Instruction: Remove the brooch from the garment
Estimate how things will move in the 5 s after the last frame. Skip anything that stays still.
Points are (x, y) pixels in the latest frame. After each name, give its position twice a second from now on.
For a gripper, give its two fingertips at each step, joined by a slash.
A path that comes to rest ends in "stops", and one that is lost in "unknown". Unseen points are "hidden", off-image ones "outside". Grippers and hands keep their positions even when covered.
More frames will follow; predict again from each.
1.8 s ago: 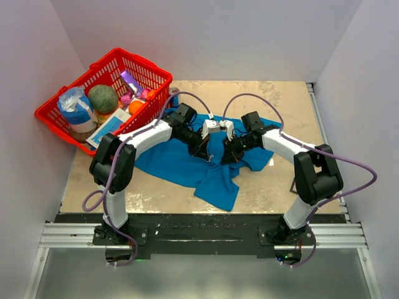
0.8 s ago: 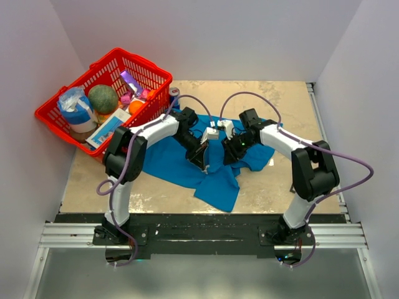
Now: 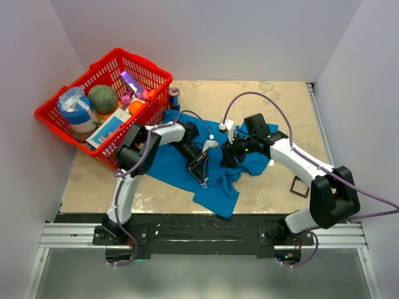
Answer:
robot's right gripper: (220, 165)/(224, 157) (209, 173)/(214, 165) (208, 181)/(212, 171) (204, 184)/(208, 173) (204, 182)/(207, 173) (204, 183)/(207, 173) (203, 183)/(205, 173) (205, 182)/(207, 172) (209, 152)/(213, 143) (217, 178)/(218, 165) (212, 177)/(212, 173)

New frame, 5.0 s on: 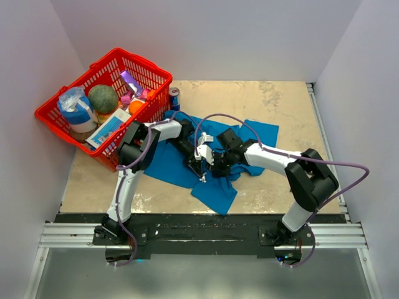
small silver brooch: (203, 178) (202, 174) hidden hidden (202, 154) (201, 154) (198, 156) (198, 154) (198, 155) (199, 157) (199, 159)
blue T-shirt: (207, 158) (206, 156) (206, 154) (210, 151) (214, 145) stops
robot's left gripper: (202, 177)/(202, 177) (202, 172)/(202, 172) (205, 162)/(205, 162) (203, 156)/(203, 156) (200, 154)/(200, 154) (199, 153)/(199, 153) (196, 155)/(196, 155) (196, 153)/(196, 153) (196, 154)/(196, 154) stops
robot's right gripper: (212, 176)/(212, 174) (212, 177)/(212, 176) (212, 175)/(212, 174) (222, 166)/(222, 165) (231, 139)/(231, 138) (227, 132)/(233, 122) (214, 125)/(219, 119) (206, 153)/(207, 146) (200, 149)/(201, 144) (198, 153)/(199, 147) (198, 157)/(198, 153)

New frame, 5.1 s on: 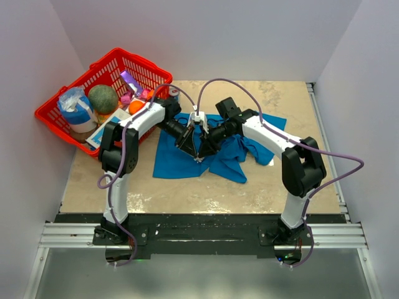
small silver brooch: (199, 159) (199, 159) (199, 159) (198, 159) (200, 156) (201, 153) (201, 151) (200, 152) (196, 154) (193, 154) (195, 147)
blue T-shirt: (214, 145) (214, 145) (214, 145) (214, 145) (214, 145) (214, 145) (214, 145) (214, 145) (214, 144) (221, 140) (223, 138)
robot's left gripper: (197, 156)/(197, 156) (197, 157)/(197, 157) (197, 157)/(197, 157) (196, 158)/(196, 158) (198, 155)/(198, 155) (199, 152)/(199, 152) (200, 151)/(200, 151) (199, 151)/(199, 151) (193, 154)/(193, 154) (191, 154)/(191, 154) (193, 146)/(193, 146)
robot's right gripper: (198, 157)/(198, 153) (198, 156)/(198, 153) (197, 156)/(198, 154) (197, 157)/(197, 155) (198, 154)/(199, 152) (199, 147)/(200, 142) (203, 148)/(204, 143) (226, 146)/(229, 140) (250, 146)/(254, 143) (261, 124)/(263, 122) (251, 119)/(262, 108)

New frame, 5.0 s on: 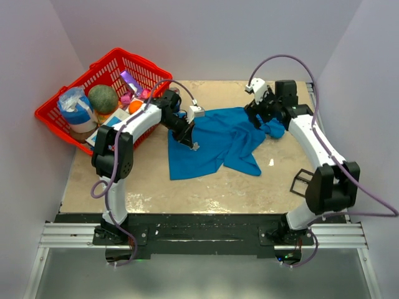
small silver brooch: (195, 146) (197, 146) (202, 153) (206, 161) (204, 160) (204, 160) (204, 160) (204, 160) (204, 160) (204, 160) (205, 157)
black-framed hinged display box: (304, 183) (304, 183) (304, 183) (304, 183) (303, 183) (302, 184) (302, 184) (299, 177) (290, 160) (286, 154) (286, 153)
robot's left gripper: (193, 146)/(193, 146) (195, 146)/(195, 146) (197, 146)/(197, 146) (204, 161)/(204, 161) (203, 159)/(203, 159) stops
robot's right gripper: (250, 120)/(262, 108) (283, 156)/(293, 142) (311, 174)/(315, 161) (310, 172)/(313, 161) (309, 171)/(311, 161) (305, 178)/(307, 167) (302, 180)/(303, 169) (298, 172)/(298, 170) (286, 148)/(286, 146) (284, 146)/(283, 142) (273, 130)/(274, 122)

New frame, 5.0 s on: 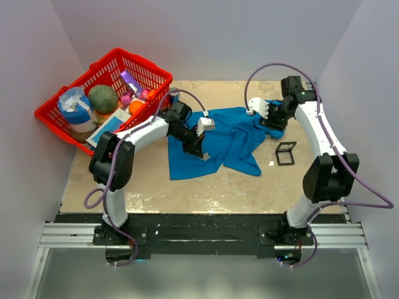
small silver brooch: (205, 156) (216, 134) (219, 133) (217, 129) (221, 130) (238, 137) hidden hidden hidden hidden hidden
robot's left gripper: (203, 156)/(203, 156) (214, 132)/(214, 132) (216, 132)/(216, 132) (215, 129)/(215, 129) (215, 128)/(215, 128) (199, 112)/(203, 119) (200, 112)/(205, 119) (201, 117)/(206, 124) stops
robot's right gripper: (270, 129)/(270, 122) (230, 128)/(232, 122) (218, 131)/(219, 127) (220, 132)/(220, 127) (220, 129)/(221, 129) (250, 140)/(250, 140) (286, 155)/(286, 155) (294, 152)/(294, 152) (290, 153)/(290, 153) stops

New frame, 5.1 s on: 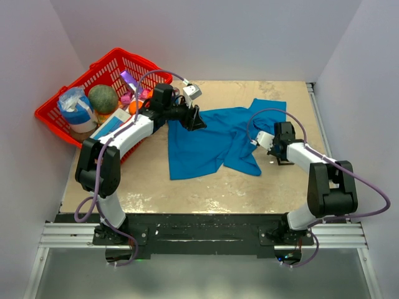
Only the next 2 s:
robot's right gripper: (289, 153)/(289, 153) (290, 155)/(290, 154) (290, 160)/(292, 155) (288, 159)/(290, 154) (276, 167)/(287, 150)

